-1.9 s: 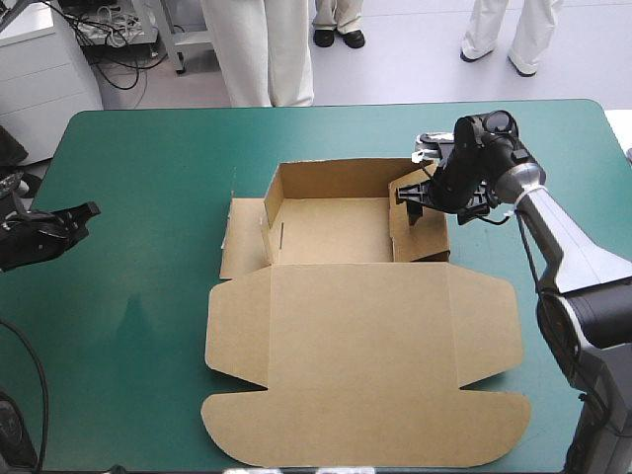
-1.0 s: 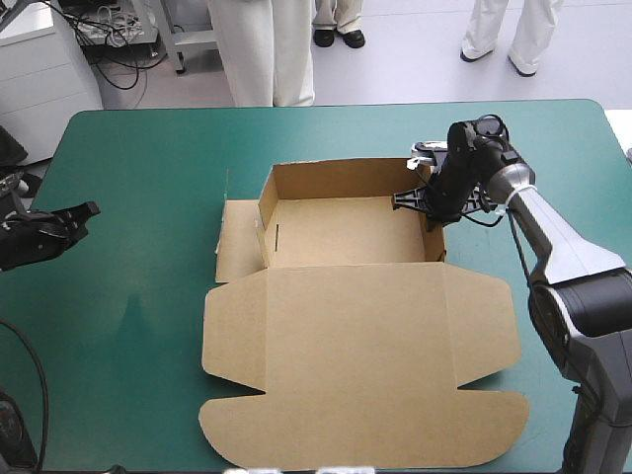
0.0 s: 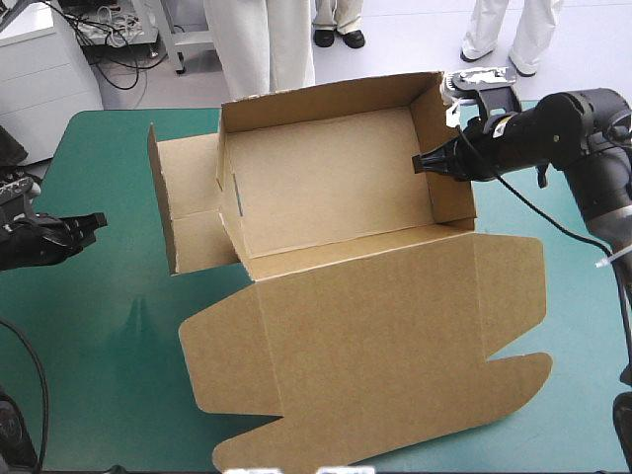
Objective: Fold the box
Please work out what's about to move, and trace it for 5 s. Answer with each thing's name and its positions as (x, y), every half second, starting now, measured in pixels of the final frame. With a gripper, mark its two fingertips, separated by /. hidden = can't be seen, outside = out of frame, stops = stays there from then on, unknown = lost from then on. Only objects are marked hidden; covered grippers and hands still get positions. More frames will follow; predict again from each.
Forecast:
brown cardboard box: (354, 267) (351, 265) (348, 263) (357, 262) (366, 261) (368, 261) (368, 261) (363, 263) (352, 262) (351, 260) (340, 266)
left gripper: (94, 234)/(92, 240) (155, 217)/(154, 223) (214, 199)/(214, 205) (214, 163)/(214, 169) (240, 166)/(241, 173) (249, 170)/(250, 177) (255, 174)/(256, 180) (266, 184)/(273, 188) (240, 193)/(269, 185) (235, 191)/(252, 185) (227, 185)/(238, 183)
right gripper: (451, 174)/(461, 173) (445, 171)/(455, 170) (439, 169)/(449, 168) (441, 168)/(451, 167) (445, 168)/(455, 167) (446, 168)/(456, 167) (444, 169)/(454, 168) (435, 172)/(445, 171) (425, 176)/(435, 175) (426, 175)/(436, 174) (422, 182)/(431, 181)

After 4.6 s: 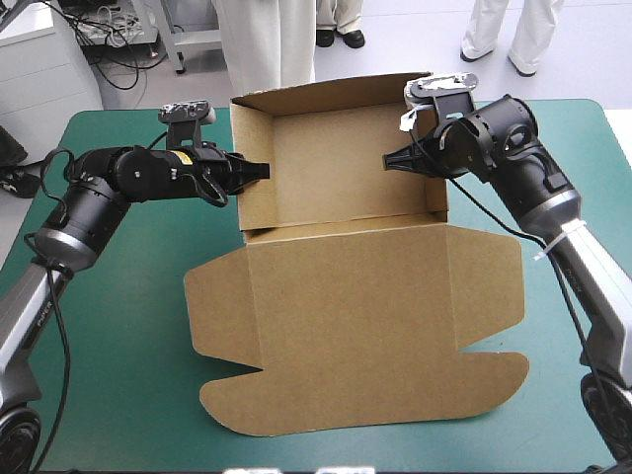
brown cardboard box: (352, 260) (338, 266) (338, 303) (340, 321) (345, 325) (346, 325) (345, 324) (345, 324) (345, 324) (345, 324) (364, 315)
left gripper: (235, 191)/(250, 185) (226, 184)/(236, 183) (235, 211)/(245, 210) (239, 226)/(255, 226) (238, 233)/(266, 234) (229, 214)/(264, 218) (211, 181)/(255, 183) (174, 198)/(223, 198) (125, 280)/(170, 283) (94, 343)/(135, 341) (92, 354)/(134, 359)
right gripper: (427, 175)/(436, 174) (421, 183)/(431, 182) (412, 207)/(422, 206) (408, 221)/(423, 219) (407, 228)/(429, 224) (397, 221)/(433, 217) (394, 206)/(443, 202) (406, 201)/(458, 196) (404, 211)/(454, 206) (395, 222)/(440, 219) (415, 222)/(454, 219)

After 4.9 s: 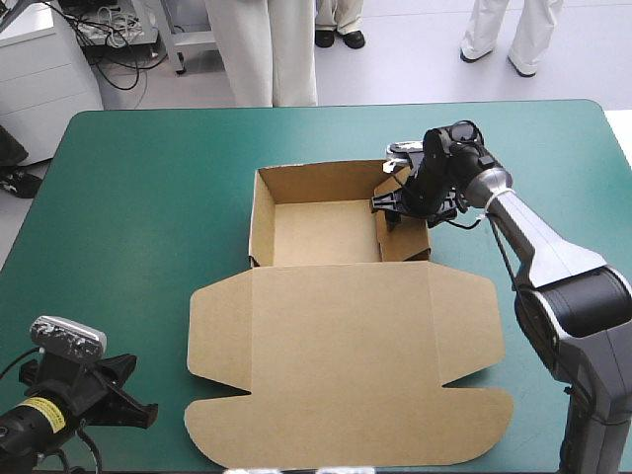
brown cardboard box: (345, 324) (438, 284) (529, 245) (538, 254) (547, 263) stops
left gripper: (92, 355)/(134, 359) (92, 354)/(134, 357) (92, 352)/(134, 355) (90, 350)/(133, 352) (88, 347)/(132, 349) (87, 346)/(130, 348) (86, 349)/(129, 349) (85, 363)/(127, 355) (96, 369)/(127, 361) (120, 364)/(129, 366) (120, 363)/(129, 365)
right gripper: (390, 229)/(433, 226) (510, 196)/(534, 195) (626, 164)/(630, 164) (627, 163)/(630, 166) (629, 161)/(630, 169) (564, 181)/(585, 178) (508, 214)/(541, 201) (523, 275)/(540, 270) (529, 324)/(537, 322) (524, 347)/(532, 345) (523, 349)/(531, 347)

